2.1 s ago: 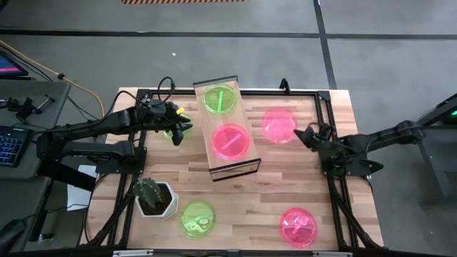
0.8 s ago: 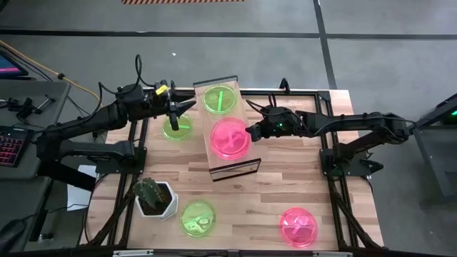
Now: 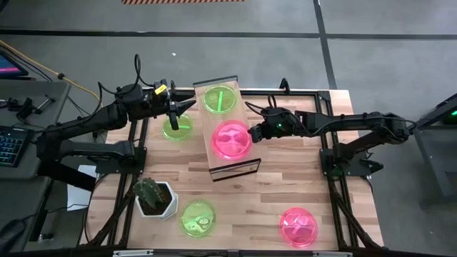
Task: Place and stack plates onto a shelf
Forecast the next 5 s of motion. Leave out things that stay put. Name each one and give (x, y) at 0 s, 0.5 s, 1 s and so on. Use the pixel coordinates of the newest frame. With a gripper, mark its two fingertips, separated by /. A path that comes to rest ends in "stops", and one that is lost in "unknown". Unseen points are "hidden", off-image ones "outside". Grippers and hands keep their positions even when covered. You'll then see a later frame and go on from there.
green translucent plate: (178, 127) (178, 127) (178, 127) (178, 127) (178, 127) (178, 127) (178, 127) (178, 127) (178, 127) (176, 125) (170, 120)
robot's left gripper: (194, 95)/(195, 100) (194, 95)/(195, 100) (194, 96)/(195, 101) (194, 97)/(195, 102) (170, 123)/(174, 123) (160, 136)/(164, 135) (159, 134)/(163, 132) (161, 134)/(165, 132) (162, 133)/(165, 132) (161, 130)/(161, 130) (154, 121)/(154, 121)
robot's right gripper: (248, 132)/(248, 132) (244, 131)/(247, 130) (249, 120)/(253, 118) (260, 111)/(264, 107) (262, 114)/(266, 111) stops

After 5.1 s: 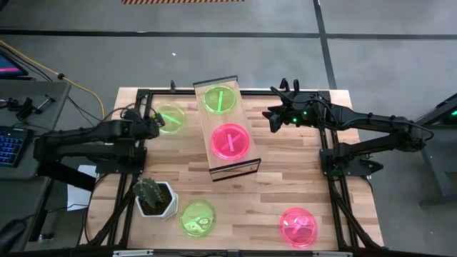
green translucent plate: (169, 119) (185, 90) (204, 86) (219, 94) (220, 99) (222, 101) stops
robot's left gripper: (151, 118)/(151, 118) (158, 86)/(158, 86) (199, 76)/(199, 76) (205, 83)/(205, 83) (206, 86)/(206, 86) (206, 86)/(209, 88) (206, 86)/(211, 89) (199, 90)/(201, 94) (189, 90)/(190, 95) stops
robot's right gripper: (263, 113)/(268, 109) (263, 112)/(268, 108) (264, 110)/(269, 107) (264, 110)/(269, 107) (265, 109)/(270, 105) (265, 108)/(270, 105) (265, 108)/(270, 105) (263, 111)/(269, 108) (262, 115)/(266, 111) (262, 117)/(266, 113) (268, 151)/(270, 147)

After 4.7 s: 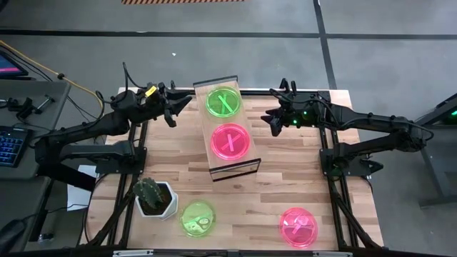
pink translucent plate: (298, 227) (298, 227) (298, 227) (298, 227) (298, 228) (297, 227) (291, 227) (281, 222) (267, 191) (246, 139) (237, 135)
robot's right gripper: (261, 117)/(266, 113) (285, 172)/(288, 167) (294, 195)/(297, 190) (295, 203)/(299, 199) (299, 212)/(303, 207) (298, 212)/(301, 208) (300, 210)/(300, 210) (295, 211)/(295, 211) (283, 190)/(283, 190) (267, 133)/(267, 133) (255, 133)/(255, 133)

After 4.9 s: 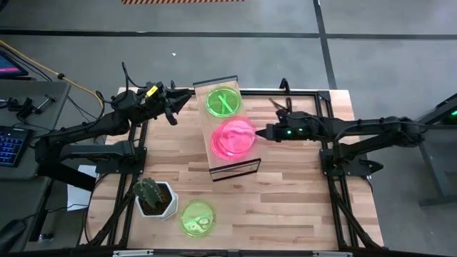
pink translucent plate: (238, 135) (233, 137) (228, 140) stops
green translucent plate: (197, 218) (197, 218) (197, 218) (197, 218) (197, 218) (197, 218) (197, 218) (197, 218) (199, 218) (233, 213) (249, 205)
robot's right gripper: (256, 132)/(256, 132) (252, 132)/(252, 132) (246, 135)/(247, 135) (245, 133)/(250, 132) (253, 163)/(251, 157) (244, 203)/(244, 202) (213, 224)/(213, 224) (205, 218)/(205, 218) (210, 216)/(210, 216) (246, 211)/(246, 211) (287, 198)/(287, 198)

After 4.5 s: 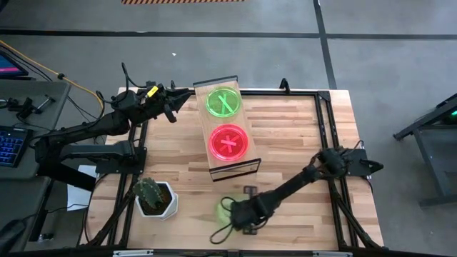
green translucent plate: (233, 213) (249, 205) (265, 198) (281, 190) (281, 190) (281, 190) (277, 193) (276, 204) (272, 197) (252, 156) (233, 114)
robot's right gripper: (246, 211)/(246, 211) (287, 198)/(287, 198) (297, 179)/(297, 179) (293, 174)/(294, 173) (291, 174)/(295, 172) (287, 180)/(291, 178) (288, 181)/(289, 181) (290, 196)/(290, 196) (284, 188)/(284, 188) (271, 131)/(271, 131) (255, 101)/(255, 101)

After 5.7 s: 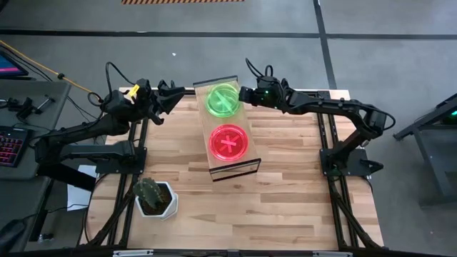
robot's left gripper: (185, 88)/(184, 93) (185, 89)/(184, 93) (185, 89)/(184, 93) (190, 95)/(190, 100) (195, 123)/(195, 123) (189, 128)/(189, 128) (185, 136)/(185, 136) (184, 140)/(184, 140) stops
robot's right gripper: (240, 95)/(240, 95) (241, 97)/(241, 98) (235, 95)/(240, 96) (259, 107)/(264, 102) (273, 111)/(274, 110) (274, 115)/(274, 115) (278, 122)/(278, 122) (287, 124)/(287, 124) (292, 142)/(292, 142) (293, 146)/(293, 146) (289, 148)/(289, 148)

